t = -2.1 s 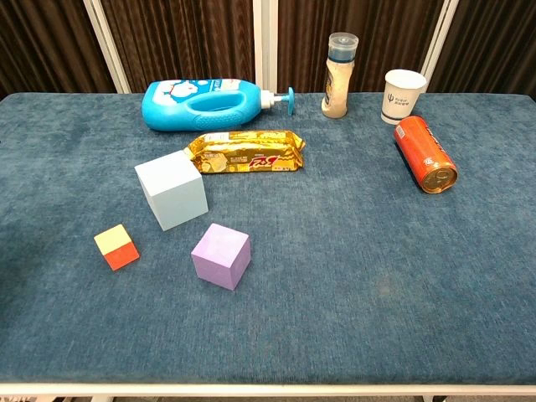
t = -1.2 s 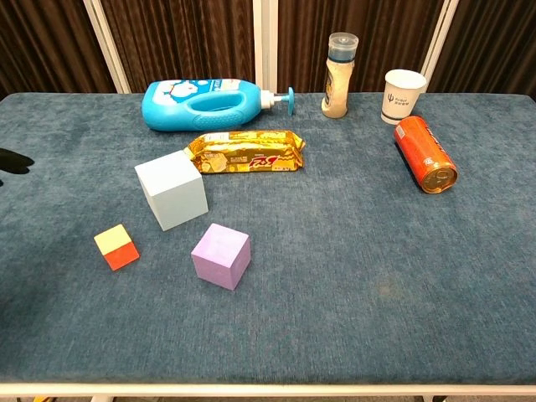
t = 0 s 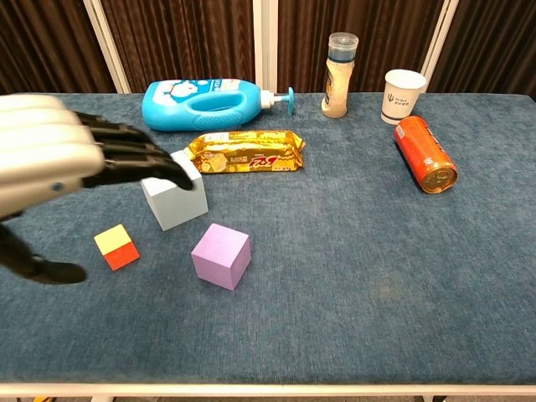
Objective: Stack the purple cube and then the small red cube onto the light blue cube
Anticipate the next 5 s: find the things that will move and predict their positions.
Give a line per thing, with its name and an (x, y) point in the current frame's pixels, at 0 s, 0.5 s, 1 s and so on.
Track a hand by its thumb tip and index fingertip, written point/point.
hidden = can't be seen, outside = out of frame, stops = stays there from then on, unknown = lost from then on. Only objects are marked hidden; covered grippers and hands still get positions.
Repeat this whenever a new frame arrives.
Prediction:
purple cube: (221, 256) (221, 256) (221, 256) (221, 256) (221, 256) (221, 256) (222, 252) (218, 222) (202, 172) (192, 149) (182, 145)
five-fingered robot hand: (83, 275)/(191, 187) (151, 272)/(246, 208) (189, 275)/(274, 220) (200, 272)/(276, 225) (198, 271)/(269, 226) (202, 273)/(267, 231) (207, 268)/(267, 229) (200, 239)/(266, 197) (183, 188)/(251, 151) (173, 164)/(238, 134) (161, 156)/(226, 132)

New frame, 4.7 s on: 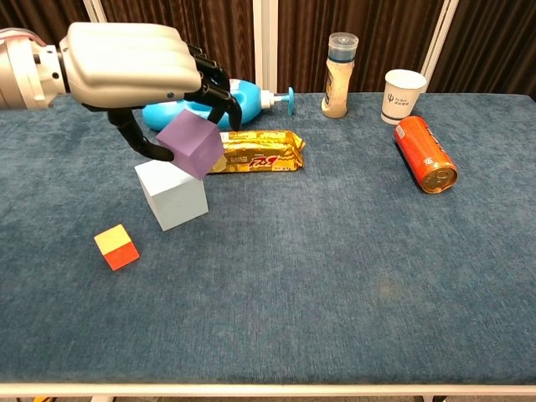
purple cube: (190, 143) (174, 146) (165, 150) (166, 155) stops
five-fingered robot hand: (171, 157)/(235, 129) (153, 156)/(217, 135) (142, 157)/(206, 143) (143, 161)/(207, 150) (141, 166)/(204, 155) (141, 164)/(204, 155) (144, 162)/(205, 154) (135, 164)/(221, 141) (74, 153)/(162, 103) (12, 174)/(45, 109) (22, 233)/(57, 154)

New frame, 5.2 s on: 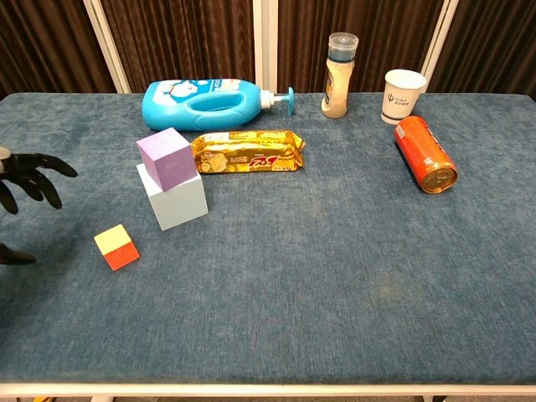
small red cube: (116, 247) (116, 247) (116, 247) (116, 247) (116, 247) (118, 244) (70, 199) (22, 103) (103, 107) (147, 120) (160, 124)
five-fingered robot hand: (33, 260)/(75, 175) (94, 262)/(116, 178) (111, 261)/(126, 181) (117, 264)/(131, 188) (120, 262)/(131, 192) (126, 252)/(134, 198) (78, 207)/(85, 152) (27, 110)/(32, 56) (110, 116)/(133, 66) (153, 129)/(173, 83) (167, 132)/(184, 87)

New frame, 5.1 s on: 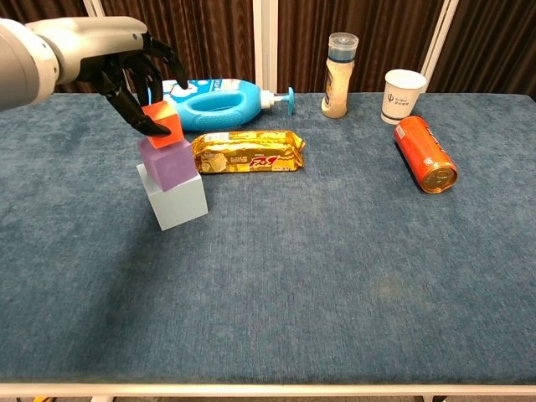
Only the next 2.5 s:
five-fingered robot hand: (168, 132)/(185, 87) (165, 137)/(180, 93) (172, 137)/(184, 94) (159, 145)/(176, 88) (101, 154)/(138, 70) (43, 153)/(98, 64)

